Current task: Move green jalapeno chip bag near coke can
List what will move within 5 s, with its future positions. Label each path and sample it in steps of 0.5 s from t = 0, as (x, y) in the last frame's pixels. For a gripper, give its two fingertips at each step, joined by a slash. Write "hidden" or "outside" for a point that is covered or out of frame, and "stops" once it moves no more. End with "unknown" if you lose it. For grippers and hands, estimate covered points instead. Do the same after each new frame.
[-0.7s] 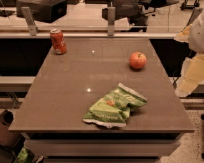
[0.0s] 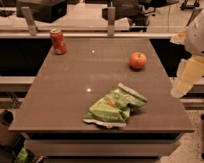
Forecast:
green jalapeno chip bag: (115, 106) (115, 106) (115, 106) (115, 106) (114, 107) (112, 107) (109, 107) (108, 107) (108, 107) (114, 100) (124, 86)
robot gripper with yellow fingers: (175, 95)/(171, 41) (156, 101)/(153, 52) (137, 107)/(134, 62) (131, 117)/(129, 72) (128, 127)/(125, 81) (124, 120)/(121, 88) (120, 114)/(118, 95) (117, 110)/(115, 100) (118, 109)/(116, 100) (124, 102)/(122, 94) (134, 88)/(132, 80)

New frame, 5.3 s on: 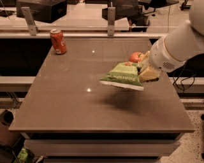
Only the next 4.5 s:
green jalapeno chip bag: (129, 75) (126, 62) (121, 51) (112, 44) (107, 42) (101, 41) (92, 41) (84, 41) (76, 42) (76, 42)
robot gripper with yellow fingers: (140, 78)/(138, 69) (136, 64)/(135, 56) (131, 53)/(130, 46) (121, 47)/(121, 39) (116, 45)/(116, 37) (110, 43)/(109, 36) (101, 43)/(101, 36) (93, 43)/(92, 35) (85, 43)/(85, 36) (85, 43)/(84, 36)

